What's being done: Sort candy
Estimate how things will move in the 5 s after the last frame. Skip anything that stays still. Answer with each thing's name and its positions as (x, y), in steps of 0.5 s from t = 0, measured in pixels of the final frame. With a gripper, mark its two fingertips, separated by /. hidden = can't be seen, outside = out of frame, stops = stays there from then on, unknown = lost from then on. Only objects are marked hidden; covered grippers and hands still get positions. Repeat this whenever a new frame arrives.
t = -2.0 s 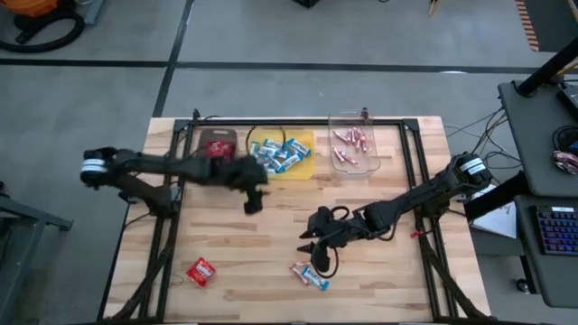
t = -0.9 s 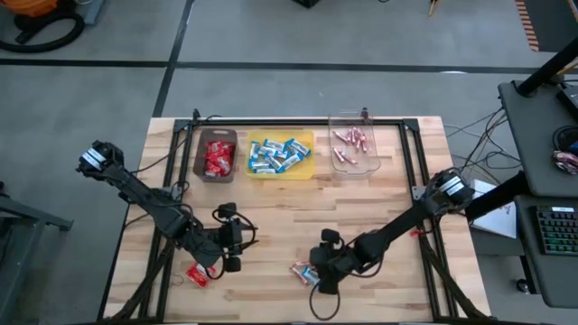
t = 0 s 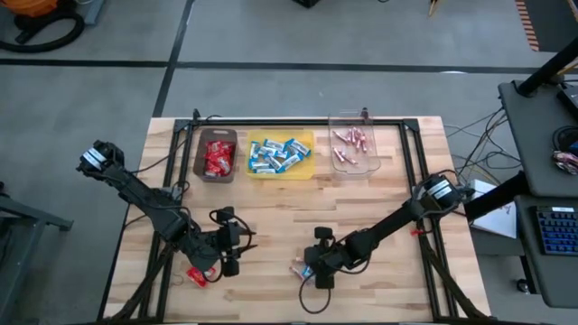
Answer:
red candy packet: (201, 272) hidden hidden hidden hidden hidden hidden hidden hidden hidden (213, 159)
pink candy roll: (306, 259) hidden hidden (346, 149) hidden hidden hidden hidden hidden hidden (346, 150)
robot's left gripper: (256, 235)/(257, 244) (257, 248)/(259, 257) (259, 256)/(261, 264) (257, 265)/(259, 273) (220, 266)/(224, 273) (202, 272)/(210, 279) (206, 275)/(207, 276) (230, 267)/(231, 267) (235, 194)/(235, 194) (222, 142)/(222, 142) (213, 138)/(213, 139)
robot's right gripper: (309, 259)/(309, 258) (324, 175)/(325, 173) (349, 132)/(352, 131) (339, 135)/(346, 131) (327, 160)/(331, 155) (325, 164)/(330, 159) (325, 165)/(330, 159) (323, 183)/(327, 176) (326, 212)/(329, 204) stops

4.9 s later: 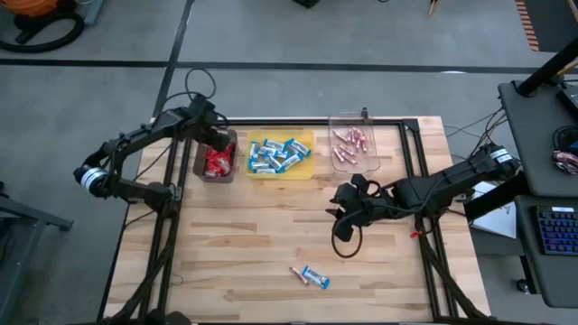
blue candy bar: (315, 277) (315, 277) (315, 277) (315, 277) (315, 277) hidden hidden hidden (293, 180) hidden (283, 146)
robot's left gripper: (213, 139)/(213, 139) (213, 142)/(218, 145) (217, 140)/(224, 145) (236, 172)/(240, 180) (239, 215)/(240, 227) (247, 225)/(248, 238) (252, 230)/(253, 243) (254, 234)/(255, 247) (249, 257)/(247, 269) (250, 258)/(248, 270) (257, 258)/(256, 270)
robot's right gripper: (327, 210)/(330, 202) (327, 208)/(330, 201) (323, 210)/(327, 202) (317, 247)/(321, 240) (325, 277)/(329, 270) (316, 286)/(320, 275) (318, 278)/(320, 271) (317, 269)/(318, 269) (299, 201)/(299, 201) (288, 145)/(289, 143) (284, 157)/(289, 148)

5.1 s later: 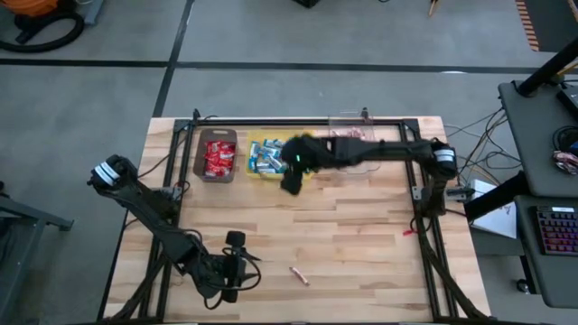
pink candy roll: (299, 275) (299, 275) hidden hidden hidden (307, 221) hidden (307, 221) (307, 221) hidden hidden
robot's left gripper: (260, 261)/(258, 273) (257, 269)/(255, 282) (251, 267)/(248, 280) (250, 268)/(247, 281) (239, 254)/(236, 267) (240, 236)/(238, 246) (237, 233)/(236, 240) (236, 232)/(235, 239) (236, 232)/(235, 239) (236, 234)/(235, 240) (234, 230)/(233, 235)
robot's right gripper: (283, 170)/(287, 161) (295, 262)/(300, 252) (297, 277)/(302, 268) (300, 273)/(301, 272) (320, 209)/(320, 208) (329, 154)/(329, 154) (319, 211)/(319, 211) (304, 223)/(312, 219) (301, 222)/(303, 221) (300, 209)/(300, 209) (344, 135)/(344, 134)

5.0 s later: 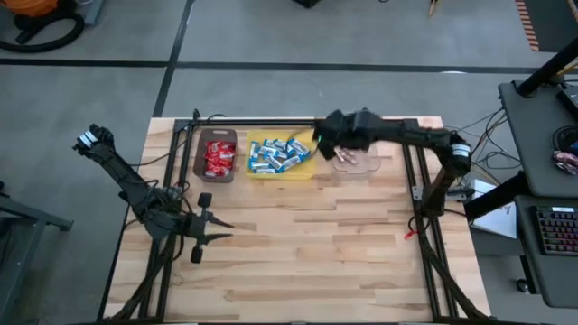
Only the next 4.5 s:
robot's left gripper: (234, 230)/(233, 235) (233, 225)/(232, 230) (229, 210)/(229, 211) (232, 204)/(232, 204) (226, 197)/(226, 197) (222, 182)/(222, 182) stops
robot's right gripper: (344, 135)/(344, 134) (340, 129)/(347, 124) (319, 179)/(320, 173) (343, 190)/(342, 186) (361, 196)/(361, 194) (367, 195)/(366, 193) stops

